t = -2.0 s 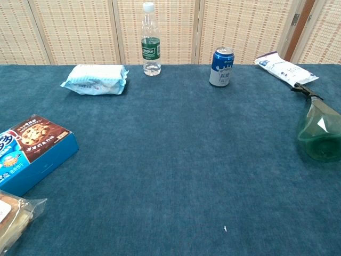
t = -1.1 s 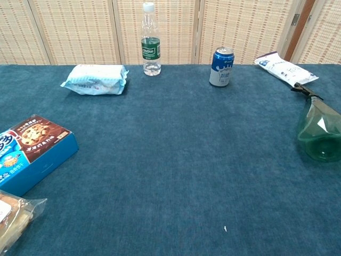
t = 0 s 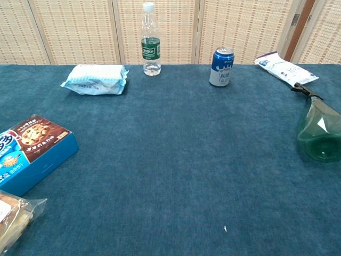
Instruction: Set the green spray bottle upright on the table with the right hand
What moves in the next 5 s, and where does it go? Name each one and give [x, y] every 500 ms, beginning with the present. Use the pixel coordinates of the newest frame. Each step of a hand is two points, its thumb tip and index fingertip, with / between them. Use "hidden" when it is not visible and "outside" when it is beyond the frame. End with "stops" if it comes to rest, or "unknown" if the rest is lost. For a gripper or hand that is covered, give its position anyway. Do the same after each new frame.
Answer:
green spray bottle: [321, 128] [321, 128] [321, 128] [321, 128] [321, 128] [292, 119] [272, 112] [269, 110] stops
right robot hand: outside outside outside outside [340, 145]/[333, 97] [304, 137]/[288, 92] [272, 124]/[258, 81] [310, 106]/[294, 60] [323, 99]/[304, 58] [321, 95]/[298, 60] [325, 98]/[299, 67]

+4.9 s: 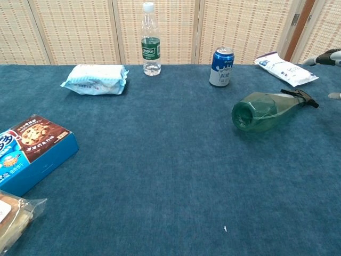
green spray bottle: [270, 110] [270, 110] [268, 110] [269, 110] [270, 106] [271, 94] [281, 89] [297, 88] [324, 79] [339, 80] [340, 83]
right robot hand: [329, 96]/[303, 65] [308, 107]/[284, 79] [295, 113]/[273, 89] [296, 113]/[282, 93] [299, 110]/[287, 89] [301, 97]/[285, 78] [314, 89]/[296, 70] [330, 75]/[309, 61] [340, 54]/[335, 40] outside outside

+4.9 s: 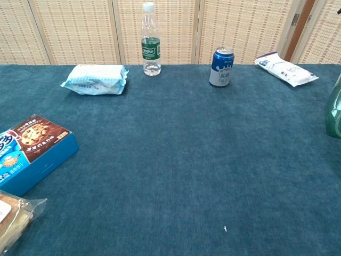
green spray bottle: [340, 83] [337, 84] [336, 80] [331, 80] [322, 88] [331, 103] [337, 108] [340, 110] [339, 108] stops
right robot hand: outside [340, 29]/[338, 19] [340, 25]/[340, 14] [340, 32]/[335, 24] [339, 57]/[319, 43] [340, 76]/[339, 60] outside outside [340, 81]/[340, 63] [340, 79]/[340, 61] [340, 78]/[340, 57]

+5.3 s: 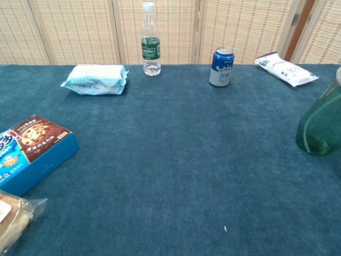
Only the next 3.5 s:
right robot hand: [340, 77]/[340, 54] [340, 75]/[340, 47] [340, 74]/[334, 44] [340, 77]/[340, 47] outside outside outside outside

